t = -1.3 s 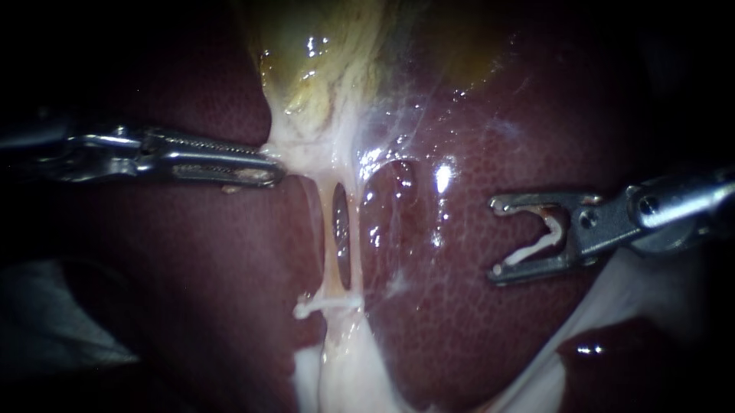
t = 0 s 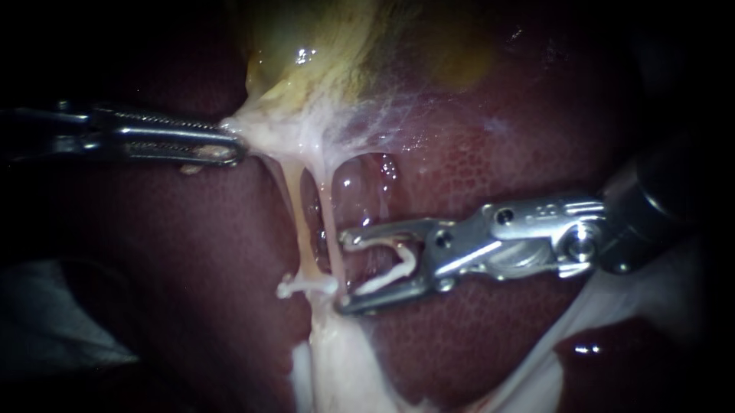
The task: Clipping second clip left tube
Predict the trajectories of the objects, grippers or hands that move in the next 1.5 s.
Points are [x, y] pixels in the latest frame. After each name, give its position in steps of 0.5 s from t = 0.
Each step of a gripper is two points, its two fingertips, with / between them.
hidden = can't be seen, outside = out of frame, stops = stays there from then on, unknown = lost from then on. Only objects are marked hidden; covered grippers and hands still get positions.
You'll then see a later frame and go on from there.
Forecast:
white surgical clip: [381, 268] [348, 263] [335, 262] [305, 267]
right gripper: [343, 240]/[339, 306] [312, 236]/[309, 299] [311, 237]/[295, 296] [262, 248]/[268, 306]

